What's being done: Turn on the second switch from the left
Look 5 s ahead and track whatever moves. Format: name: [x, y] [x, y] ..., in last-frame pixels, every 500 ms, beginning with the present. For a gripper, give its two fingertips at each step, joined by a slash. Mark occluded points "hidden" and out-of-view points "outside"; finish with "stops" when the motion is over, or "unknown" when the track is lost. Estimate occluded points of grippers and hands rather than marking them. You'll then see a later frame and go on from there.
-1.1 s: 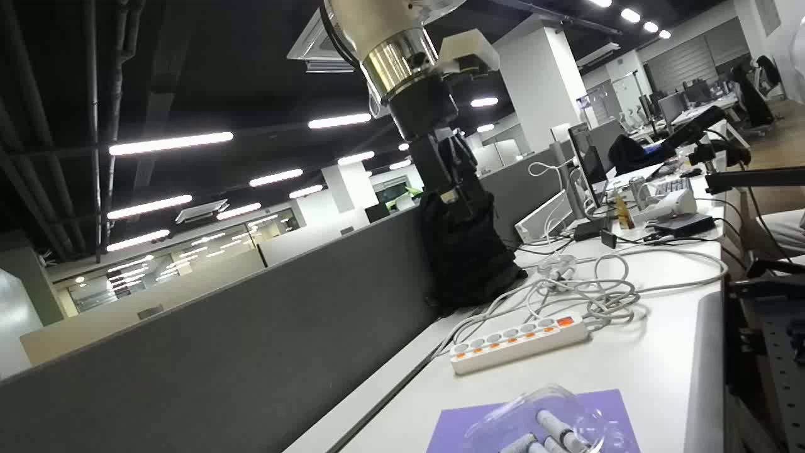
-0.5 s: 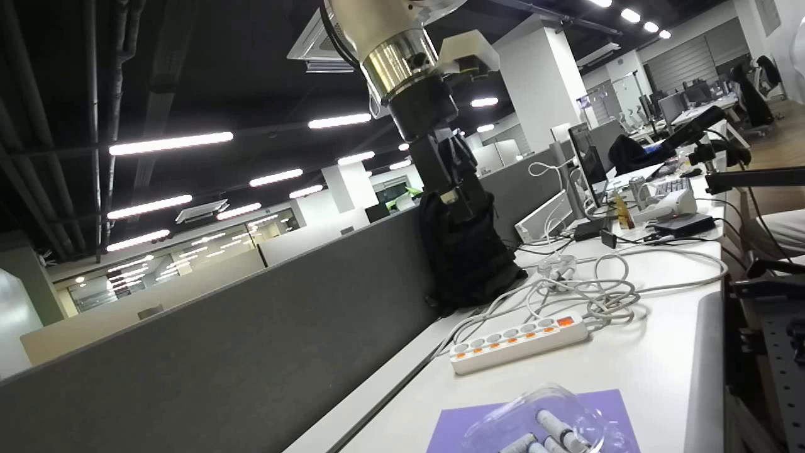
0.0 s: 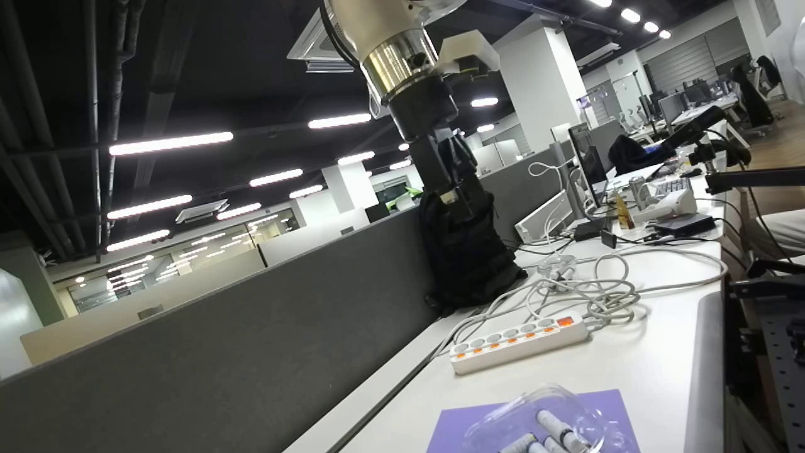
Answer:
black robot gripper: [459, 221]/[479, 206] [447, 234]/[478, 219] [457, 257]/[485, 243] [478, 274]/[485, 270] [482, 285]/[486, 282] [484, 288]/[487, 286] [487, 297]/[491, 294] [488, 308]/[492, 306] [485, 318]/[489, 316] [481, 327]/[486, 326] [477, 336]/[482, 335]

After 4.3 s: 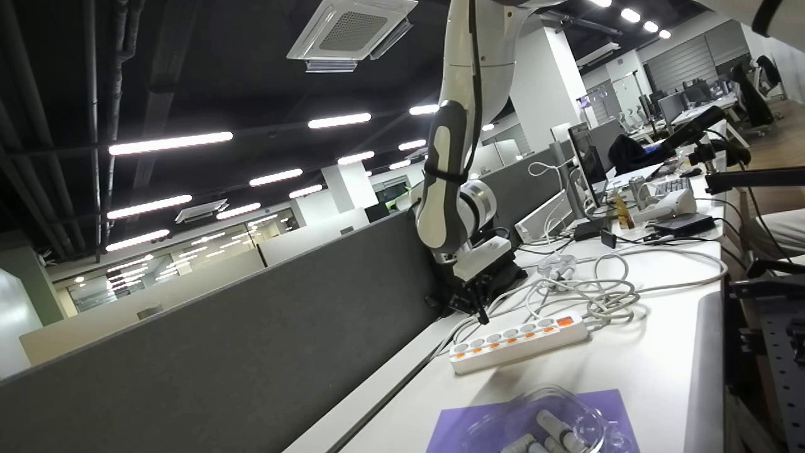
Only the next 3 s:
black robot gripper: [483, 323]/[488, 322] [479, 332]/[484, 331] [475, 341]/[479, 339] [472, 349]/[476, 347] [474, 349]/[478, 348] stops

